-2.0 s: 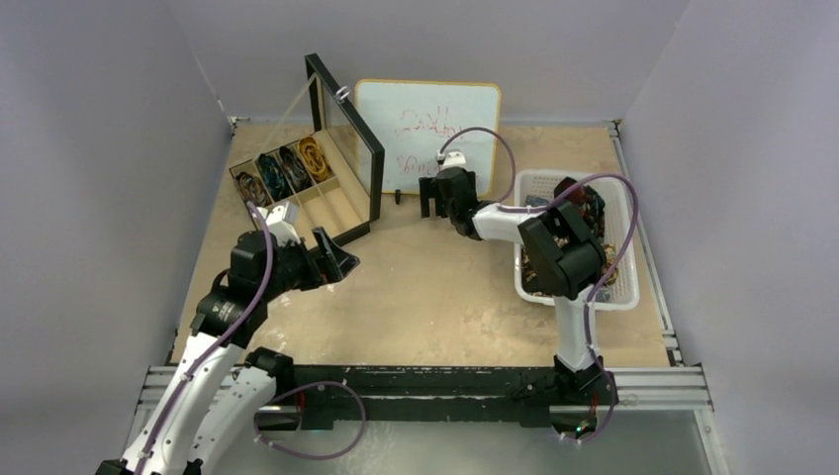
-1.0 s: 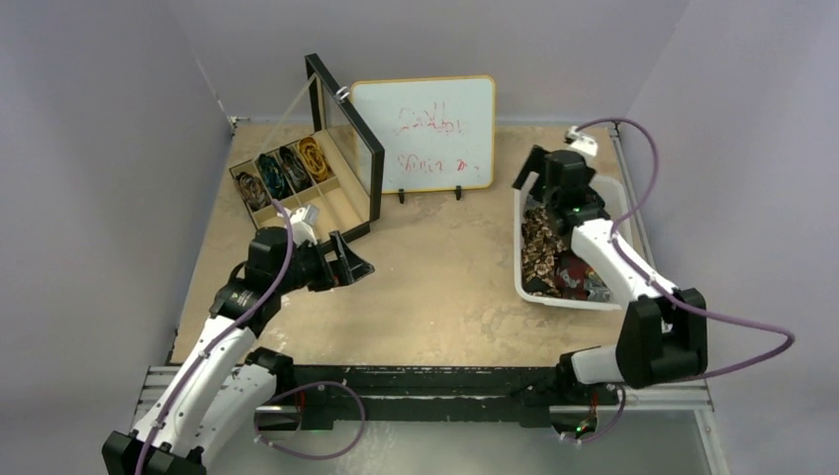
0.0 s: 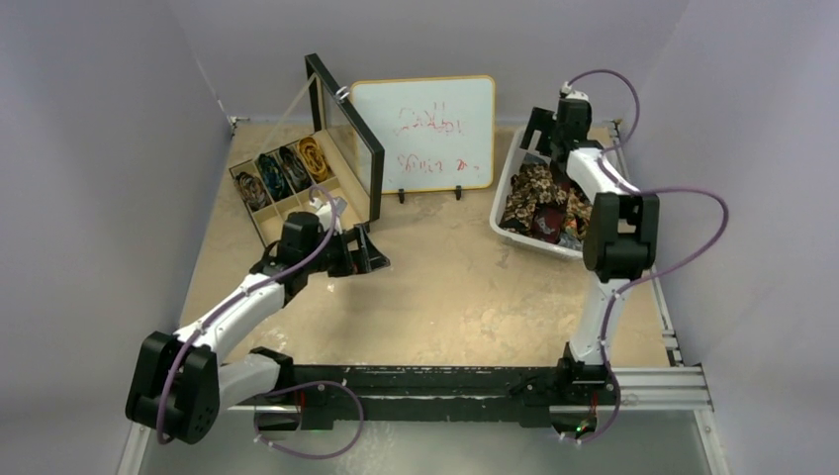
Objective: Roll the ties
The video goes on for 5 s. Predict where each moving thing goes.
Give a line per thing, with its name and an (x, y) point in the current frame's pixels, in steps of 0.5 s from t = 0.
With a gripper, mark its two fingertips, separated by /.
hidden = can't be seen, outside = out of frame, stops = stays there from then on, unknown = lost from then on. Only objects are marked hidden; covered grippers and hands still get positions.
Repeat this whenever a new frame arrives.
brown floral tie: (535, 197) (535, 197) (540, 196) (545, 196) (551, 192) (539, 189) (491, 219) (422, 300) stops
white basket of ties: (552, 193) (552, 193) (560, 194) (567, 196) (573, 197) (573, 197) (573, 197) (573, 197) (573, 197) (599, 179) (602, 177)
robot's left gripper: (362, 265)/(388, 261) (365, 268)/(389, 267) (366, 271)/(390, 270) (367, 271)/(390, 271) (367, 271)/(390, 270) (366, 271)/(390, 271) (351, 255)/(379, 255) (335, 267)/(366, 263) (359, 291)/(383, 285) (361, 307)/(383, 296) (361, 307)/(383, 296)
robot's right gripper: (526, 141)/(558, 148) (570, 184)/(600, 201) (576, 164)/(605, 179) (555, 187)/(574, 198) (577, 166)/(577, 166) (561, 132)/(561, 132) (454, 216)/(454, 216) (385, 271)/(413, 260) (489, 249)/(519, 266) (553, 214)/(580, 237) (541, 205)/(569, 221)

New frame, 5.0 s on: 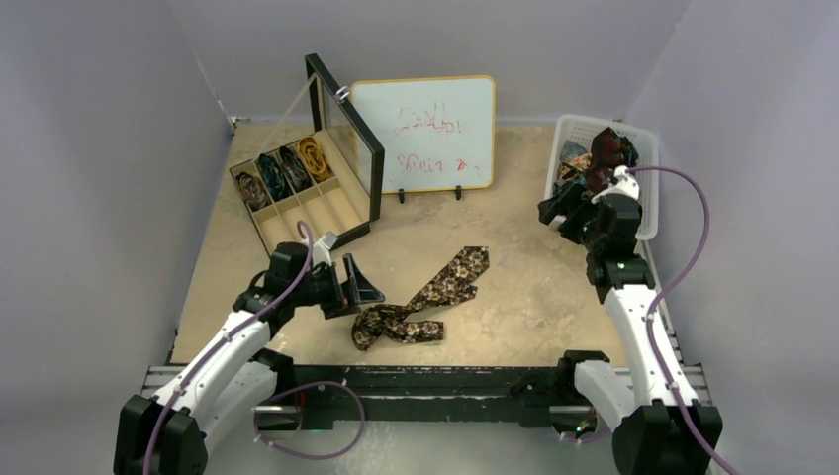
brown floral tie: (421, 300) (421, 300) (421, 300) (421, 300) (421, 300) (421, 300) (421, 300) (422, 310) (446, 304) (472, 295) (485, 291)
white basket of ties: (602, 177) (602, 177) (579, 166) (571, 162) stops
robot's left gripper: (361, 307)/(383, 296) (362, 307)/(384, 296) (361, 308)/(383, 296) (359, 310)/(382, 297) (359, 313)/(380, 299) (356, 315)/(378, 300) (354, 308)/(377, 293) (350, 299)/(374, 284) (365, 295)/(386, 287) (408, 344)/(433, 349) (447, 348)/(457, 351)
robot's right gripper: (542, 204)/(571, 220) (535, 156)/(564, 173) (508, 133)/(537, 142) (489, 169)/(523, 170) (426, 285)/(443, 252) (431, 316)/(431, 282) (424, 303)/(425, 284) (415, 277)/(415, 277) (492, 271)/(492, 271) (506, 263)/(506, 263) (508, 260)/(508, 260)

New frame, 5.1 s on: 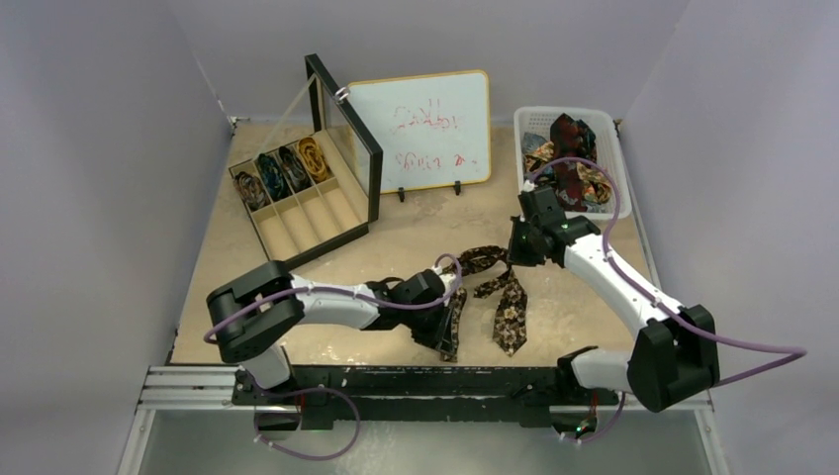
brown floral tie: (485, 291) (462, 290) (451, 290) (449, 289) (447, 289) (446, 289) (445, 288) (448, 284) (462, 275) (472, 269) (477, 272)
robot's left gripper: (450, 350)/(454, 351) (387, 308)/(388, 307) (342, 305)/(344, 305) (336, 330)/(363, 317) (377, 311)/(405, 309) (400, 314)/(425, 314) (397, 315)/(423, 316) (383, 306)/(411, 304) (373, 308)/(402, 305) (372, 309)/(401, 306) (376, 295)/(405, 295)
robot's right gripper: (508, 260)/(508, 260) (502, 267)/(502, 267) (512, 259)/(512, 259) (516, 253)/(532, 255) (461, 278)/(476, 281) (466, 306)/(487, 312) (481, 312)/(486, 313) (470, 294)/(470, 294) (522, 258)/(522, 258) (560, 269)/(560, 269) (573, 258)/(580, 276)

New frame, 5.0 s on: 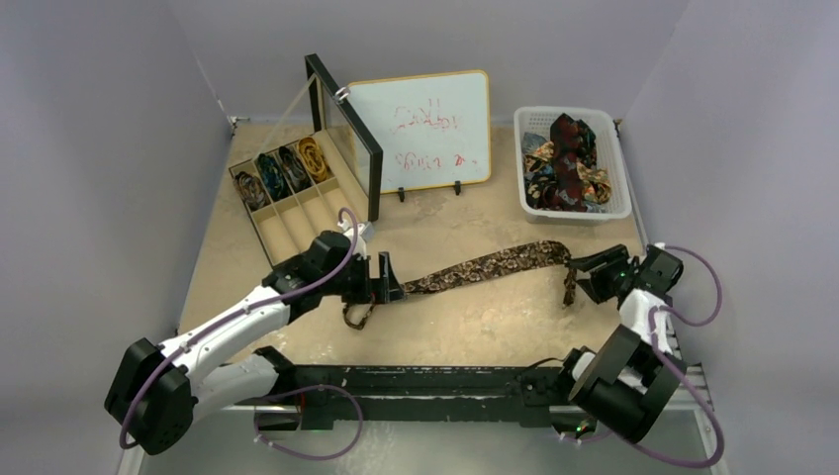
brown floral tie: (477, 272) (477, 272) (477, 272) (477, 272) (477, 272) (477, 272) (478, 272) (479, 272) (474, 276) (465, 281) (464, 282)
robot's left gripper: (376, 295)/(405, 295) (374, 297)/(404, 297) (367, 301)/(397, 295) (341, 313)/(372, 294) (335, 334)/(363, 310) (342, 326)/(361, 310) (360, 317)/(367, 311) (370, 264)/(372, 264) (361, 300)/(374, 299) (355, 310)/(380, 300) (341, 330)/(362, 308)
robot's right gripper: (571, 260)/(578, 278) (567, 240)/(579, 254) (454, 256)/(472, 255) (407, 284)/(414, 261) (397, 305)/(396, 284) (403, 290)/(403, 290) (407, 292)/(407, 292) (405, 274)/(405, 274) (396, 300)/(410, 284) (385, 280)/(411, 268) (389, 292)/(406, 286)

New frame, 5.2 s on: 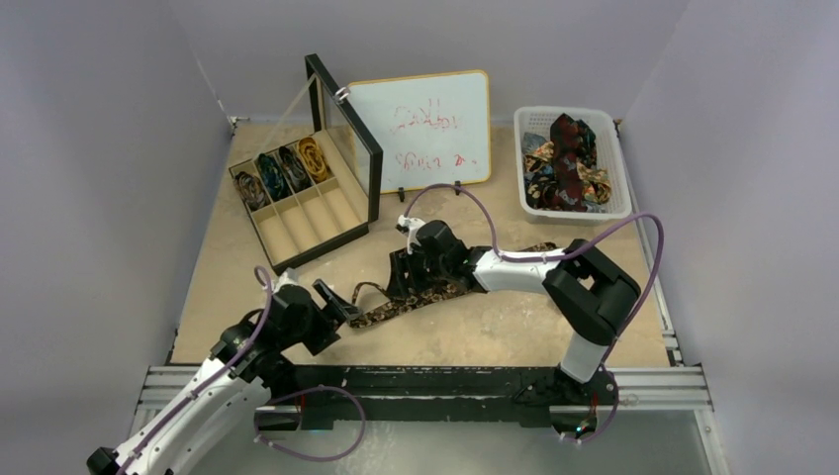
robot's left gripper: (340, 333)/(360, 310) (341, 338)/(360, 315) (348, 335)/(363, 311) (359, 336)/(370, 317) (366, 332)/(375, 316) (370, 326)/(372, 323) (364, 314)/(365, 313) (355, 314)/(358, 312) (332, 336)/(356, 312) (334, 337)/(359, 310) (336, 322)/(361, 298)
robot's right gripper: (387, 293)/(403, 286) (387, 293)/(391, 290) (399, 308)/(399, 308) (404, 309)/(404, 309) (406, 310)/(406, 310) (406, 310)/(406, 310) (416, 299)/(416, 299) (410, 310)/(418, 304) (379, 295)/(395, 280) (379, 303)/(386, 295) (379, 316)/(380, 314)

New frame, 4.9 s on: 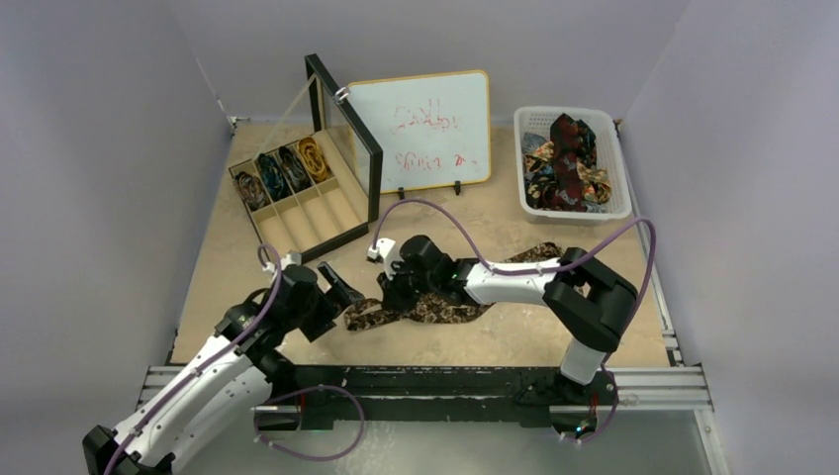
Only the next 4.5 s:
robot's left gripper: (335, 321)/(362, 296) (340, 329)/(363, 308) (346, 318)/(360, 301) (350, 333)/(362, 315) (355, 321)/(365, 302) (355, 321)/(363, 303) (357, 317)/(358, 315) (340, 303)/(342, 302) (335, 305)/(337, 303) (324, 302)/(326, 301)
robot's right gripper: (382, 307)/(383, 305) (385, 312)/(385, 312) (391, 313)/(391, 313) (391, 316)/(391, 316) (391, 316)/(391, 316) (391, 317)/(391, 317) (389, 320)/(393, 314) (456, 232)/(489, 239) (512, 253)/(539, 276) (521, 252)/(550, 275)

